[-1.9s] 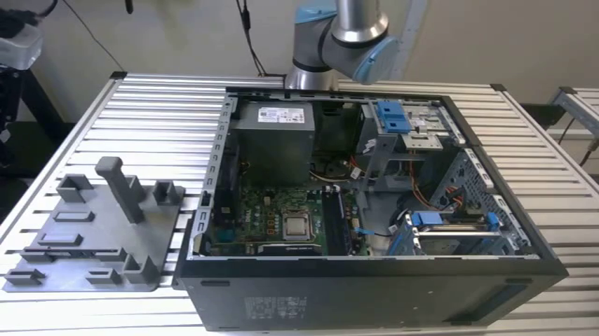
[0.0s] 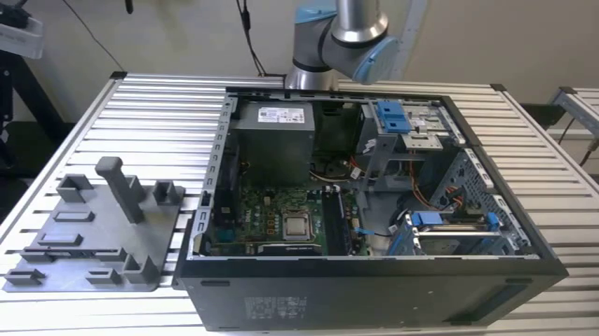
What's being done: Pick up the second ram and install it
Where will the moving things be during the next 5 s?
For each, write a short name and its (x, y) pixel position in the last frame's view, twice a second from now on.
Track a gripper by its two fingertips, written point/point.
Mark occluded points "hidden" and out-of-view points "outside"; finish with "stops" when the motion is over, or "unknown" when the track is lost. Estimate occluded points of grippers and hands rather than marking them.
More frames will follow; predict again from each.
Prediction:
gripper: (5, 169)/(5, 169) (5, 169)/(5, 169) (6, 170)/(5, 170) (6, 170)/(6, 170) (6, 170)/(6, 171) (6, 172)/(6, 172) (6, 172)/(6, 172) (6, 172)/(6, 173) (12, 165)/(0, 180) stops

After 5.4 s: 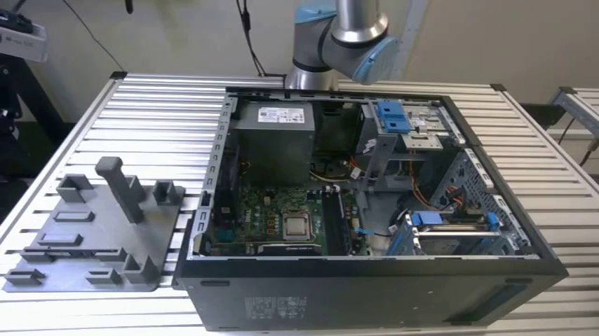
gripper: (17, 164)/(1, 184) (17, 165)/(1, 185) (19, 168)/(3, 189) (21, 173)/(6, 194) (25, 178)/(10, 198) (28, 181)/(13, 202) (31, 185)/(17, 206) (33, 187)/(19, 207) stops

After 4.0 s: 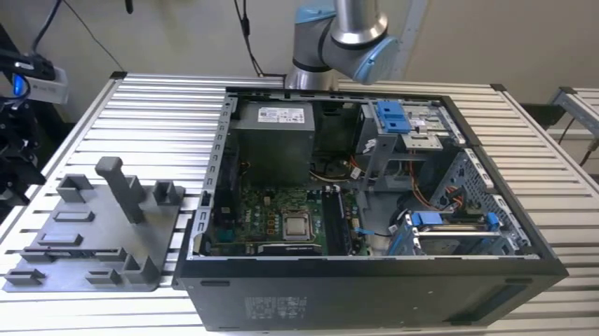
gripper: (35, 188)/(22, 208) (36, 188)/(22, 208) (37, 188)/(24, 209) (39, 190)/(26, 210) (41, 193)/(29, 213) (44, 195)/(31, 216) (47, 198)/(34, 219) (49, 202)/(37, 222) (50, 205)/(38, 226) (52, 209)/(40, 229) (53, 211)/(42, 232)

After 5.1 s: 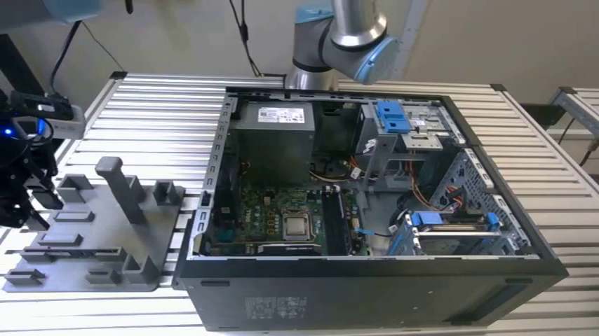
gripper: (53, 212)/(42, 232) (55, 215)/(44, 235) (56, 217)/(46, 237) (58, 219)/(48, 239) (60, 221)/(50, 241) (60, 223)/(50, 243) (61, 225)/(51, 245) (62, 227)/(52, 247) (63, 229)/(53, 249) stops

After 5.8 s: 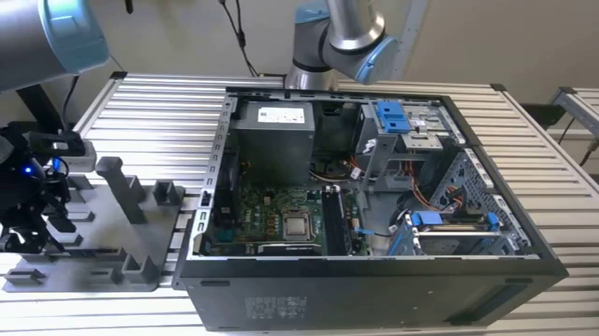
gripper: (68, 235)/(58, 255) (69, 237)/(59, 257) (70, 239)/(61, 259) (71, 241)/(62, 261) (72, 244)/(64, 264) (73, 246)/(64, 266) (73, 247)/(65, 266) (74, 247)/(65, 267) (74, 247)/(65, 267) (73, 250)/(67, 264) (72, 252)/(68, 261)

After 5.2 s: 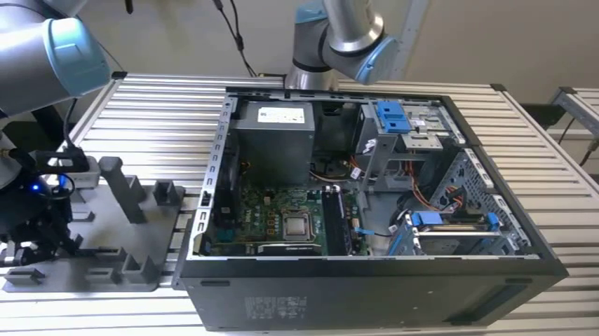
RAM stick: (73, 252) (73, 252) (73, 252) (73, 252) (73, 252) (72, 251) (71, 249) (70, 247) (69, 246) (68, 244) (66, 242)
gripper: (72, 253)/(68, 261) (71, 255)/(69, 259) (70, 255)/(69, 258) (70, 256)/(69, 258) (70, 256)/(69, 258) (69, 254)/(68, 256) (66, 252)/(65, 254) (65, 250)/(64, 253) (63, 249)/(62, 251) stops

